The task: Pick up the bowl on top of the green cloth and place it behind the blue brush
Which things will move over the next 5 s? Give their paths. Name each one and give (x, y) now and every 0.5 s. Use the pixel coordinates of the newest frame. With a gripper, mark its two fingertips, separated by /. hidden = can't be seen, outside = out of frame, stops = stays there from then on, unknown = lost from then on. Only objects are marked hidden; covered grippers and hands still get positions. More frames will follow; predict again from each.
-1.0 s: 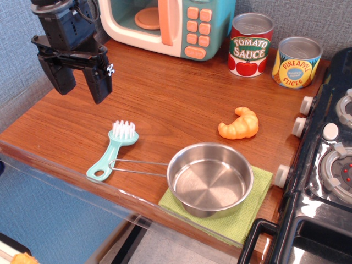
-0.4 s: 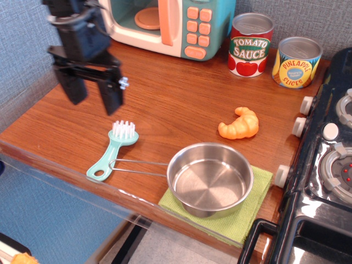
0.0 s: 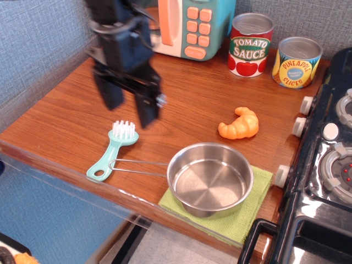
small steel pan with wire handle: (209, 180) (209, 180) (209, 180) (210, 182) (211, 184) (190, 124) (156, 79) (160, 83) (180, 91) stops
black robot gripper: (114, 107)/(147, 125) (148, 138)/(179, 160) (164, 151)/(194, 176) (171, 158)/(187, 173) (175, 163)/(181, 169) (156, 106)/(162, 111) (126, 68)/(133, 71) (132, 71)/(138, 75) (153, 82)/(159, 86) (152, 74)/(170, 79) (131, 42)/(162, 51)

